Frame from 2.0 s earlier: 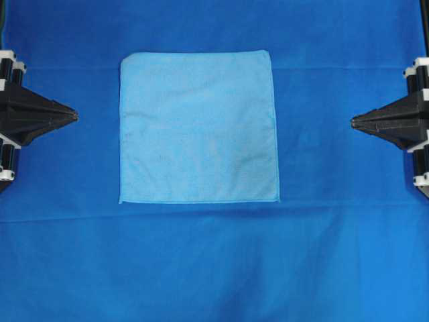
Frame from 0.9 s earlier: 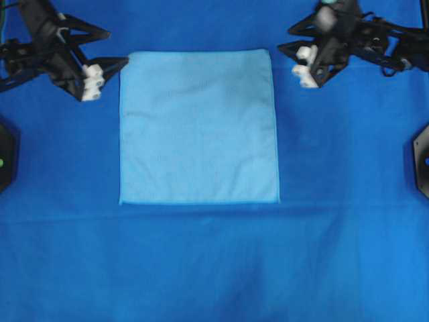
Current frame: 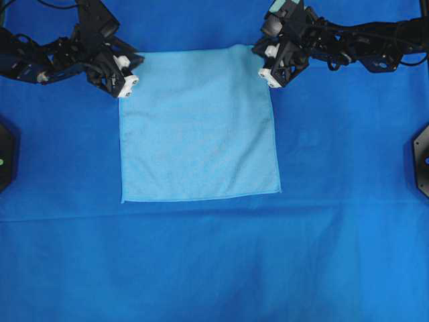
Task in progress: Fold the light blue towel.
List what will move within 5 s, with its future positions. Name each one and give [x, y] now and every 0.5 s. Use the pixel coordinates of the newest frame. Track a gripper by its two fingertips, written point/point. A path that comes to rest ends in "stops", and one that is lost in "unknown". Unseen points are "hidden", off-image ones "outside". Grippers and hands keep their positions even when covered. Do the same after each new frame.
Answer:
light blue towel: [199, 124] [199, 125] [200, 119] [199, 138] [199, 153] [199, 158] [199, 161] [199, 162] [199, 161] [199, 158] [198, 154]
robot's left gripper: [139, 53]/[145, 60] [144, 54]/[145, 56] [150, 41]/[151, 44] [143, 87]/[144, 89] [142, 157]/[142, 159] [143, 174]/[143, 177] [144, 156]/[143, 194] [148, 128]/[150, 163] [146, 112]/[152, 145] [143, 121]/[146, 132] [143, 125]/[144, 128]
robot's right gripper: [254, 56]/[263, 42] [258, 53]/[264, 43] [262, 45]/[268, 35] [263, 88]/[268, 76] [267, 153]/[270, 141] [268, 168]/[270, 156] [265, 189]/[272, 153] [262, 147]/[272, 113] [260, 136]/[272, 105] [262, 132]/[267, 116] [261, 127]/[265, 116]

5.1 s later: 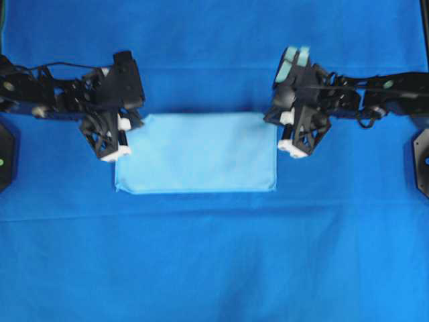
light blue towel: [198, 153] [206, 131] [214, 125] [230, 119] [244, 114] [276, 115] [312, 118] [286, 121] [261, 123] [253, 125] [247, 127]
robot's left gripper: [142, 122]/[143, 125] [140, 117]/[140, 121] [149, 128]/[149, 131] [203, 163]/[203, 167] [252, 166]/[252, 170] [297, 166]/[297, 170] [338, 175]/[338, 178] [281, 172]/[281, 176] [243, 175]/[244, 178] [240, 173]/[244, 205] [194, 157]/[197, 200]
robot's right gripper: [262, 124]/[266, 112] [283, 110]/[287, 97] [282, 102]/[286, 89] [262, 41]/[268, 29] [238, 20]/[244, 8] [265, 24]/[272, 12] [304, 34]/[311, 22] [254, 40]/[260, 29] [232, 44]/[237, 33] [226, 53]/[240, 18] [251, 58]/[265, 21]

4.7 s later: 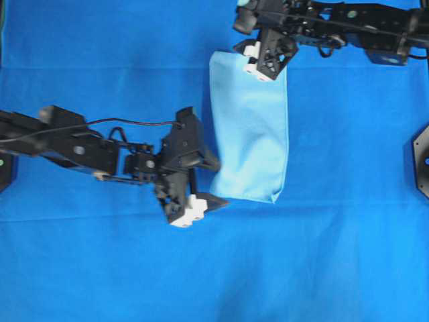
light blue towel: [247, 127] [247, 127] [247, 127] [247, 127] [247, 127] [247, 127] [247, 126] [247, 125] [245, 118] [244, 122] [243, 143]
robot's left gripper: [224, 166]/[229, 206] [179, 138]/[180, 183] [150, 112]/[151, 158] [151, 111]/[152, 158] [209, 63]/[218, 107] [211, 42]/[226, 77] [210, 43]/[221, 65] [220, 57]/[221, 60] [221, 37]/[222, 40] [217, 58]/[218, 61] [211, 132]/[211, 135]
robot's right gripper: [230, 53]/[243, 18] [272, 75]/[285, 35] [312, 114]/[320, 73] [308, 116]/[316, 75] [291, 73]/[306, 38] [274, 69]/[289, 38] [269, 67]/[281, 44] [273, 60]/[278, 50] [272, 46]/[278, 36] [276, 61]/[282, 50] [277, 126]/[280, 113]

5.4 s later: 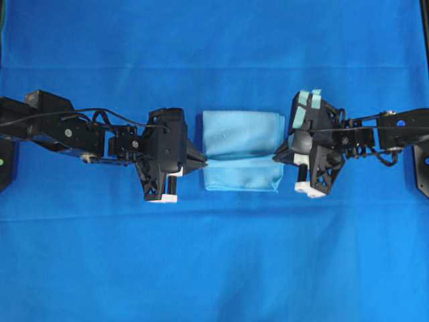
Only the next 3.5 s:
robot's left gripper: [206, 162]/[206, 165] [207, 159]/[206, 174] [205, 160]/[201, 191] [156, 145]/[150, 181] [85, 122]/[80, 160] [64, 115]/[61, 152] stops
robot's right gripper: [277, 163]/[279, 151] [271, 171]/[274, 157] [270, 194]/[274, 156] [317, 166]/[318, 121] [364, 141]/[367, 95] [360, 142]/[364, 99] stops

